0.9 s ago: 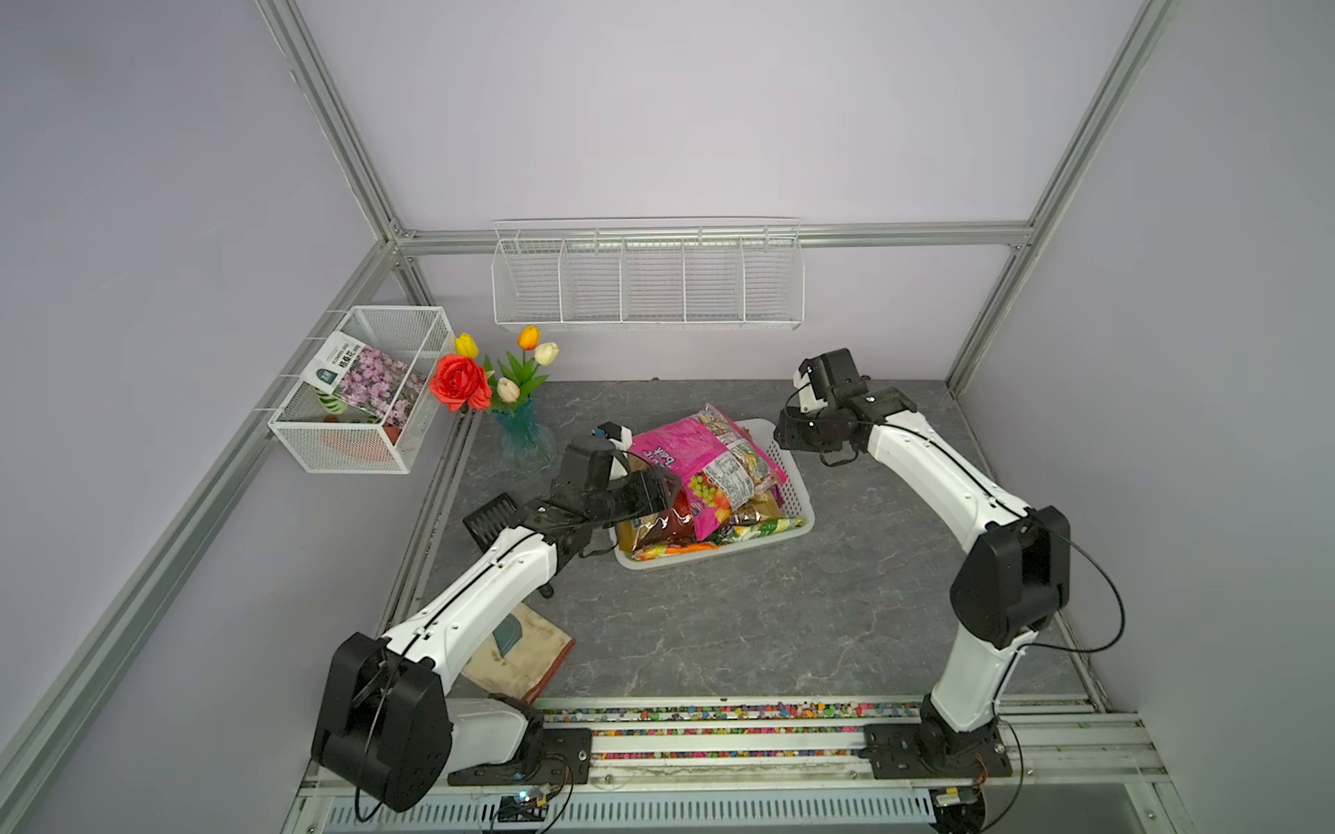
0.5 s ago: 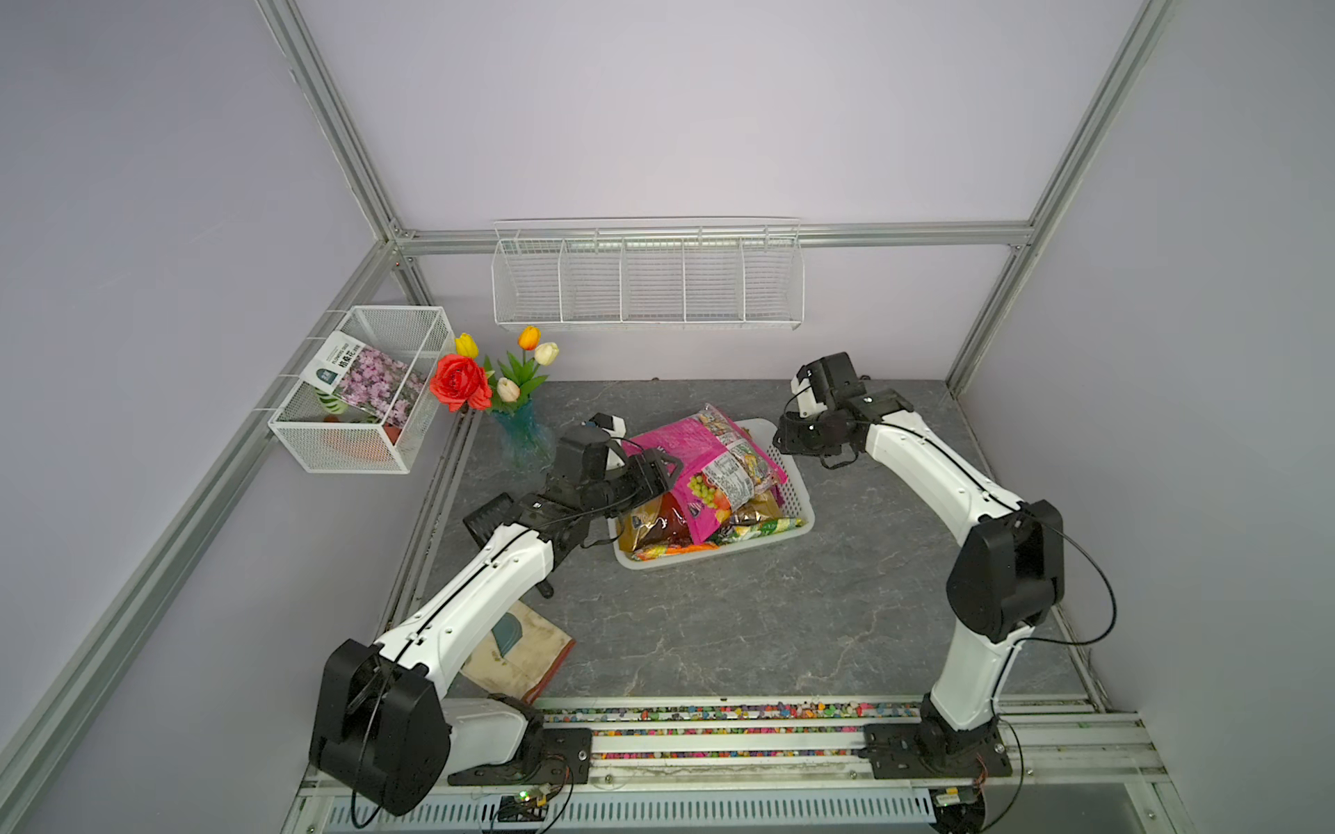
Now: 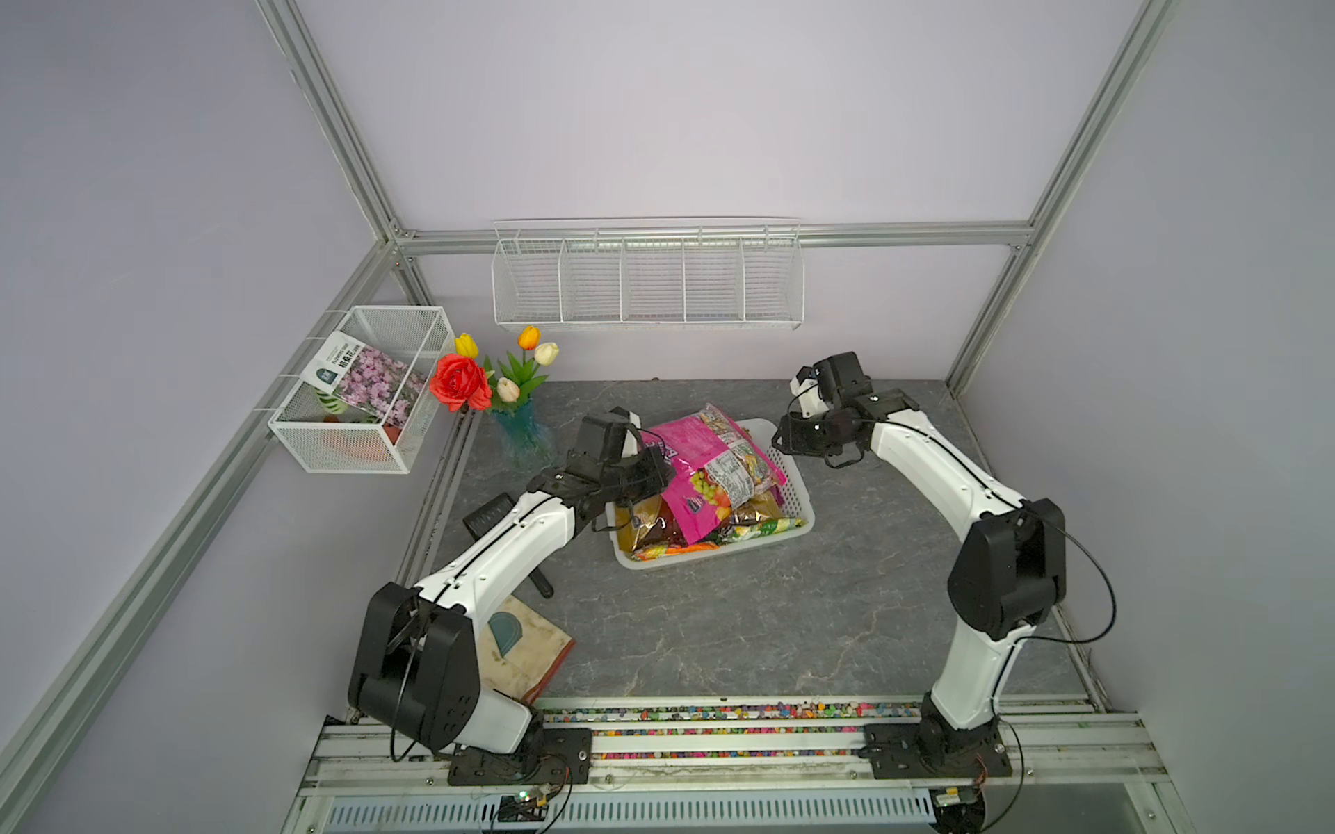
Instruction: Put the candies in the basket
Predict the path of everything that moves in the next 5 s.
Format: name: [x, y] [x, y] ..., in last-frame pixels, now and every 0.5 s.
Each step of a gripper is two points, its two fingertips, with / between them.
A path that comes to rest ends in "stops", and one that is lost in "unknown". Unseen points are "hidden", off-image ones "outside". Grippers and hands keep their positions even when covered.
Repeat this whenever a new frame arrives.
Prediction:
pink candy bag: [709, 467] [678, 471] [680, 473] [681, 473] [688, 473] [703, 473] [724, 471] stops
robot's left gripper: [672, 472]/[672, 472] [632, 475]/[633, 475] [629, 485]/[629, 484] [628, 485]/[628, 485] [627, 486]/[628, 485] [650, 478]/[651, 478] [671, 466]/[672, 466] [644, 458]/[660, 455] [617, 473]/[639, 468] [592, 491]/[620, 481] [586, 493]/[614, 482]
robot's right gripper: [773, 443]/[792, 445] [758, 462]/[777, 463] [747, 474]/[761, 478] [749, 469]/[757, 477] [747, 466]/[747, 467] [772, 472]/[772, 473] [799, 486]/[800, 487] [809, 489]/[817, 492] [809, 464]/[824, 467] [769, 451]/[792, 455] [737, 452]/[759, 453]

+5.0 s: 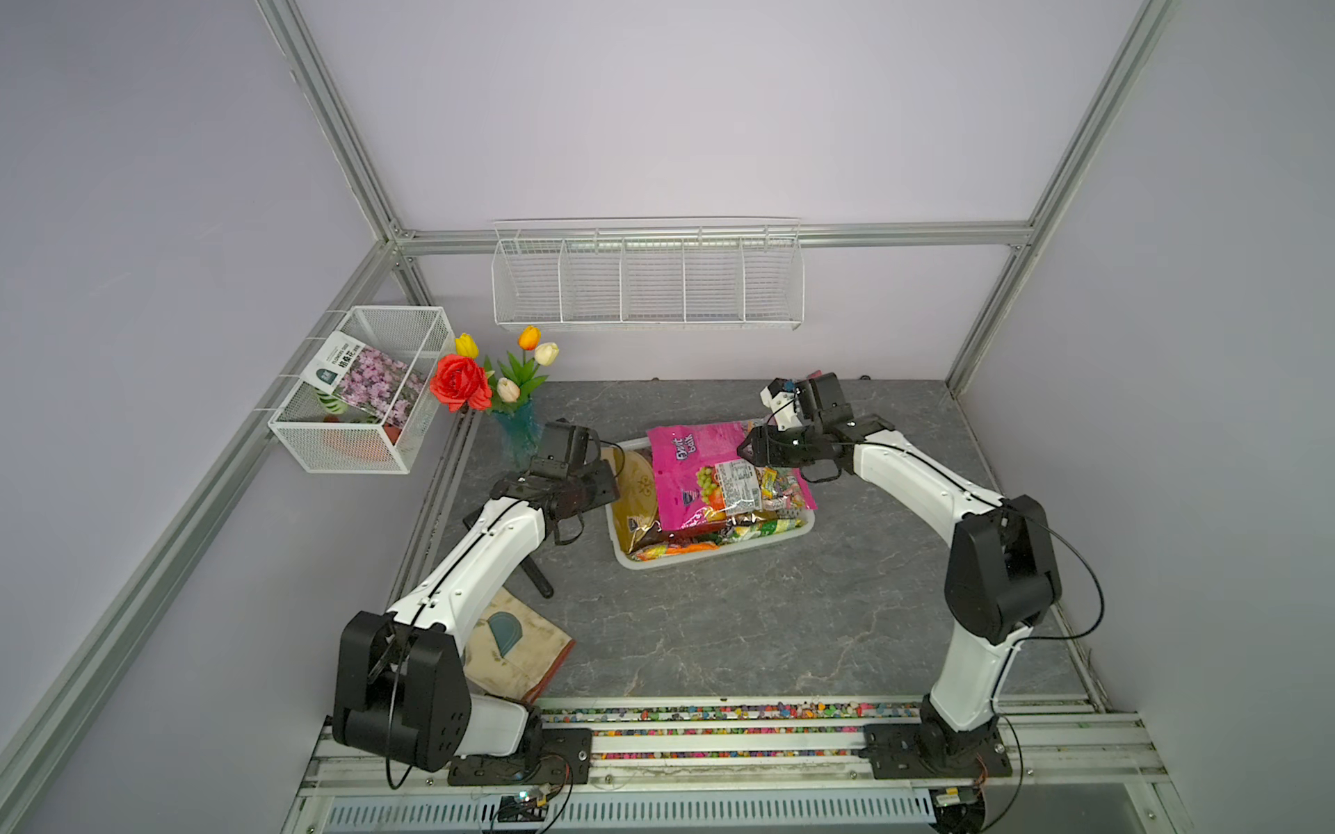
pink candy bag: [728, 473] [728, 473] [728, 473] [725, 473] [723, 475] [726, 475] [757, 504] stops
white plastic basket: [707, 496] [707, 496] [707, 496] [707, 496] [707, 496] [712, 496] [742, 521] stops
gold candy bag: [695, 496] [695, 496] [695, 496] [695, 496] [695, 496] [699, 496] [726, 517] stops
robot's left gripper: [586, 493]/[614, 482] [588, 489]/[616, 478] [578, 497]/[606, 485] [590, 502]/[613, 491] [602, 496]/[616, 491] [609, 493]/[620, 490] [643, 504]/[654, 503] [601, 489]/[639, 483] [520, 502]/[575, 493] [495, 508]/[547, 496] [504, 499]/[555, 491]
robot's right gripper: [737, 452]/[759, 453] [751, 445]/[776, 446] [785, 453]/[809, 455] [781, 462]/[799, 463] [779, 480]/[792, 480] [787, 483]/[794, 483] [829, 527]/[837, 529] [866, 507]/[905, 517] [879, 527]/[934, 529] [858, 506]/[907, 506] [858, 496]/[908, 496]

